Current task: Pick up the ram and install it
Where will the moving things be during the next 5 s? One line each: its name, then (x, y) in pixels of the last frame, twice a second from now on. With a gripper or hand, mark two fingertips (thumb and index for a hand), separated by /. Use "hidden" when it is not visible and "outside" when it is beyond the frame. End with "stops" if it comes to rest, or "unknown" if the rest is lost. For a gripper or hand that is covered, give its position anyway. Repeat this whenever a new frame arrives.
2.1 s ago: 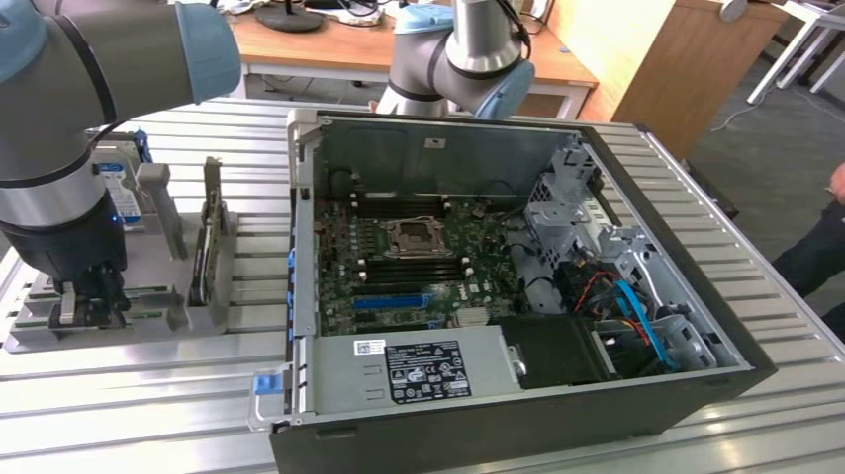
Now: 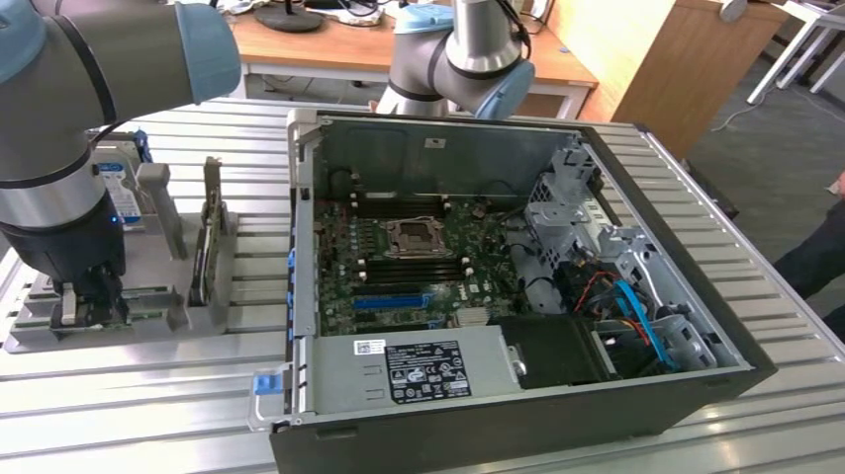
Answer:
green RAM stick: (91, 321) (91, 321) (90, 321) (90, 320) (90, 320) (88, 318) (85, 314) (81, 310) (75, 304) (71, 298) (67, 290)
black robot gripper: (116, 321)/(118, 316) (116, 321)/(117, 316) (116, 321)/(117, 315) (115, 320)/(117, 315) (115, 320)/(116, 315) (112, 317)/(113, 312) (109, 313)/(111, 308) (106, 308)/(107, 303) (101, 302)/(103, 297) (98, 295)/(99, 290) (94, 288)/(96, 283)

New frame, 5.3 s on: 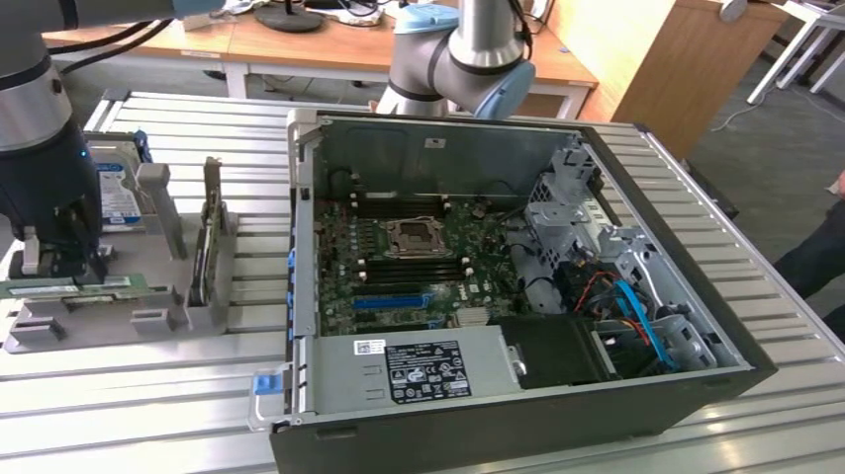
green RAM stick: (65, 286) (59, 277) (55, 270) (51, 263) (47, 258) (42, 251) (38, 245) (33, 238) (28, 231) (23, 224) (19, 217)
black robot gripper: (92, 284)/(94, 279) (88, 277)/(89, 271) (84, 270)/(85, 265) (80, 263)/(81, 258) (76, 257)/(77, 251) (72, 250)/(73, 245) (68, 244)/(69, 238) (64, 237)/(65, 232) (60, 230)/(61, 225) (56, 223)/(57, 218) (52, 215)/(53, 210)

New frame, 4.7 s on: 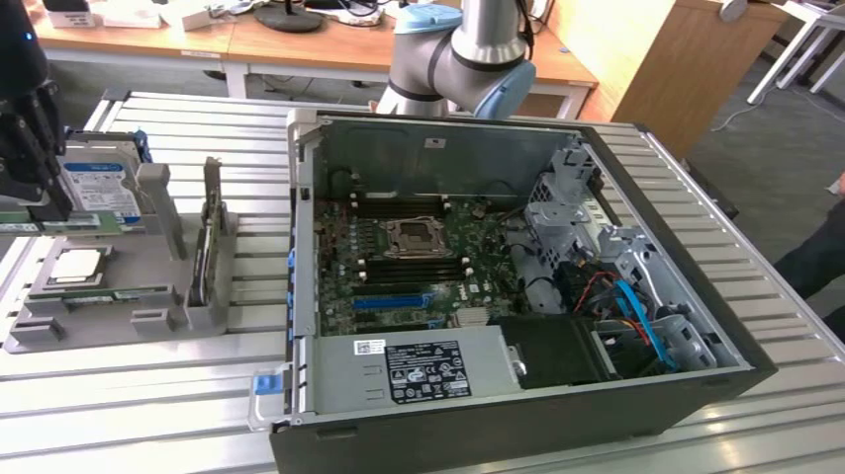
green RAM stick: (21, 221) (17, 214) (13, 207) (9, 199) (5, 192) (4, 189) (3, 187) (4, 187) (7, 187) (17, 187) (29, 188)
black robot gripper: (54, 220)/(55, 215) (50, 212)/(51, 207) (46, 205)/(47, 200) (41, 197)/(43, 192) (37, 190)/(38, 184) (34, 186)/(36, 181) (33, 184)/(34, 179) (35, 184)/(36, 179) (38, 184)/(40, 179) (50, 185)/(51, 180) (62, 186)/(63, 180)
person's hand: (842, 196)/(838, 192) (833, 185)/(834, 191) (829, 178)/(833, 191) (832, 179)/(836, 191) stops

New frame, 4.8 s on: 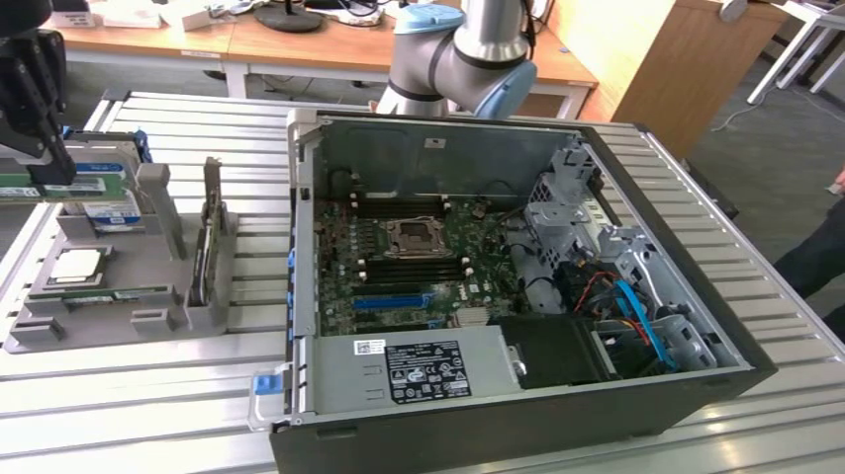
green RAM stick: (24, 187) (37, 188) (49, 188) (61, 189) (74, 190) (89, 191) (105, 192) (121, 192) (137, 193) (155, 194) (173, 195)
black robot gripper: (57, 186)/(58, 180) (70, 186)/(71, 181) (83, 187)/(84, 181) (96, 187)/(98, 182) (110, 187)/(111, 182) (125, 188)/(126, 183) (140, 189)/(141, 184) (155, 190)/(157, 184) (172, 191)/(174, 185) (189, 191)/(191, 186) (208, 192)/(209, 187)

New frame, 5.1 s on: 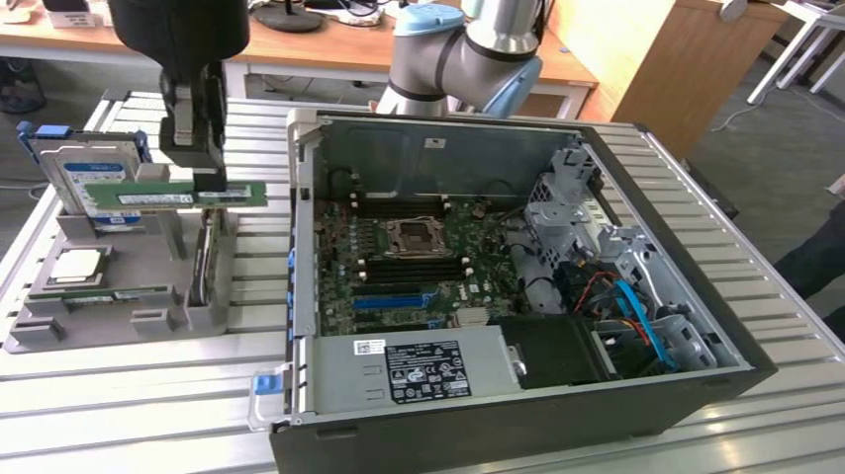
green RAM stick: (177, 195) (195, 196) (214, 197) (232, 198) (250, 198) (274, 199) (302, 200) (330, 200) (350, 200) (364, 200) (378, 201)
black robot gripper: (211, 192)/(213, 187) (229, 193)/(231, 188) (247, 194)/(249, 189) (265, 195)/(267, 190) (283, 196)/(285, 191) (307, 196)/(308, 191) (334, 197)/(335, 192) (361, 197)/(362, 192) (382, 198)/(382, 193) (396, 199)/(396, 194) (409, 199)/(409, 194)
person's hand: (837, 182)/(840, 191) (837, 180)/(840, 190) (838, 178)/(840, 189) (838, 176)/(841, 188) (838, 175)/(841, 187) (834, 171)/(839, 183) (828, 167)/(836, 177) (821, 164)/(833, 171) (820, 162)/(825, 167) (795, 184)/(787, 178) (800, 172)/(786, 172)

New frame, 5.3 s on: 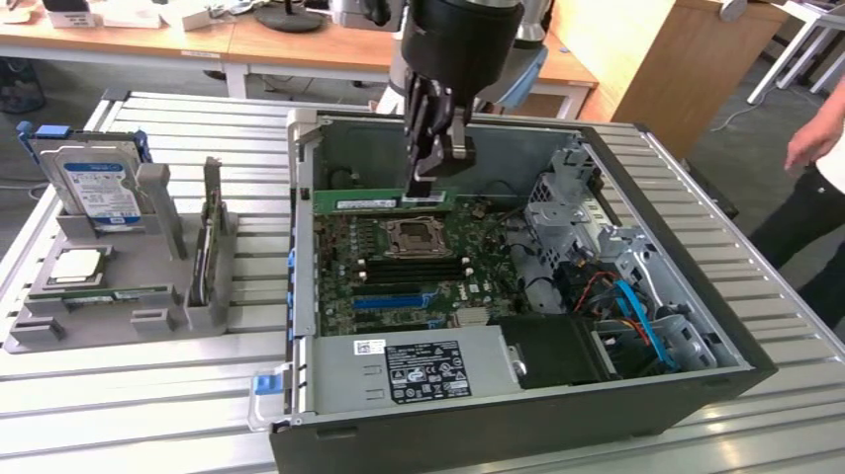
green RAM stick: (385, 201) (400, 201) (411, 201) (420, 201) (428, 201) (437, 201) (445, 201) (446, 200) stops
black robot gripper: (417, 199)/(417, 194) (431, 199)/(431, 194) (443, 199)/(443, 194) (451, 199)/(451, 194) (459, 199)/(459, 194) (467, 199)/(467, 194) (475, 199)/(475, 194) (477, 198)/(477, 193) stops
person's hand: (803, 165)/(786, 169) outside outside outside outside outside (825, 172)/(834, 180) (827, 173)/(831, 178) (829, 173)/(828, 176) (830, 174)/(824, 173) (831, 174)/(821, 171)

